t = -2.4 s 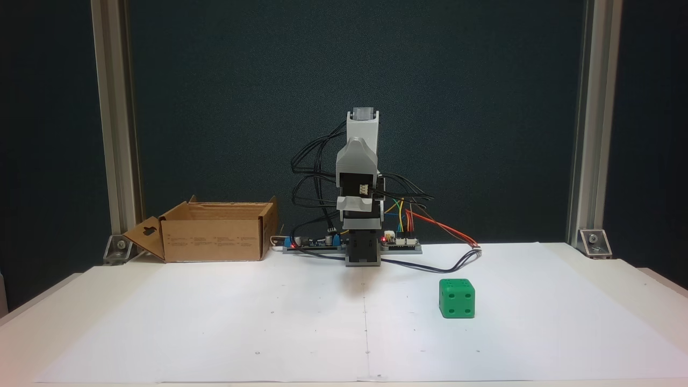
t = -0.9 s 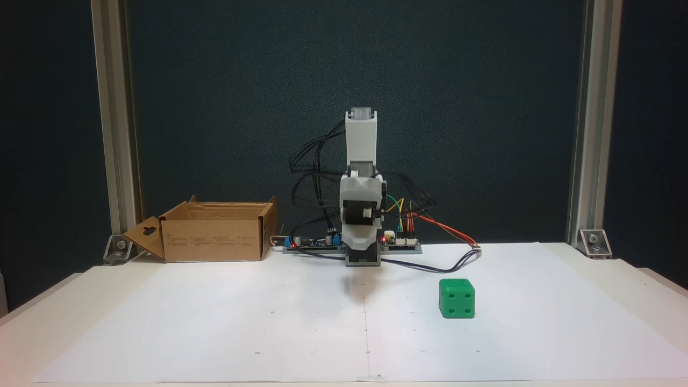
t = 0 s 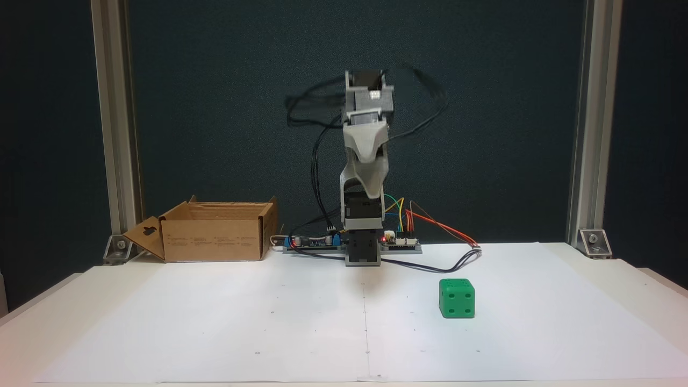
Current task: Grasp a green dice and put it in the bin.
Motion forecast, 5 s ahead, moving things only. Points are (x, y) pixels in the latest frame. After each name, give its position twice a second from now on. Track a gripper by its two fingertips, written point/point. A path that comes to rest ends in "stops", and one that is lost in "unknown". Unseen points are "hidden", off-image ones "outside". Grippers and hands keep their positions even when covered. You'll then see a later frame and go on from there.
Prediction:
gripper: (374, 163)/(379, 189) (396, 200)/(398, 201) (442, 199)/(437, 199) (459, 208)/(452, 207) (458, 220)/(453, 215) (458, 238)/(453, 229) (468, 263)/(461, 251) (469, 273)/(462, 260) (466, 286)/(460, 270) (466, 289)/(461, 274) (463, 301)/(458, 282)

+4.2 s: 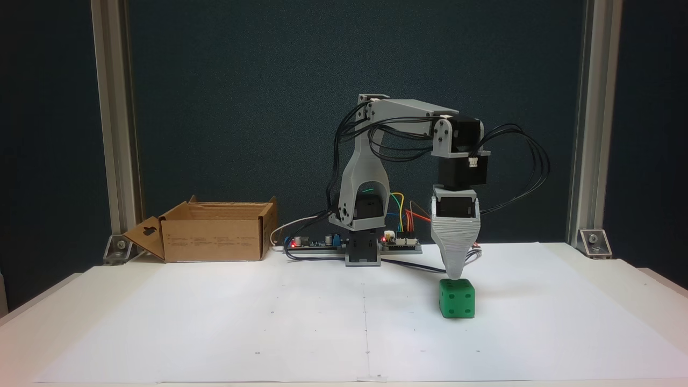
green dice: (457, 299) (457, 299) (457, 299) (457, 299) (457, 299) (457, 299) (457, 299) (457, 299) (458, 299) (441, 281) (397, 236)
gripper: (465, 286)/(459, 271) (466, 292)/(460, 276) (461, 302)/(456, 283) (462, 315)/(456, 295) (463, 322)/(458, 301) (463, 327)/(458, 305) (464, 329)/(458, 308) (464, 328)/(460, 311) (463, 328)/(459, 313) (461, 321)/(459, 311) (432, 226)/(434, 225)

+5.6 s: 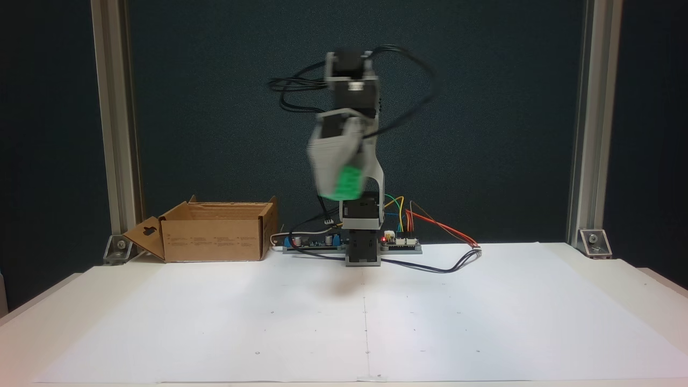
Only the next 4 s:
green dice: (345, 183) (244, 191) (224, 205) hidden hidden hidden hidden hidden hidden
gripper: (335, 197)/(350, 201) (220, 200)/(239, 204) (207, 201)/(224, 206) (191, 209)/(223, 216) (181, 130)/(211, 156) (314, 122)/(325, 163) (395, 172)/(391, 214) (378, 152)/(379, 201) (360, 130)/(361, 177)

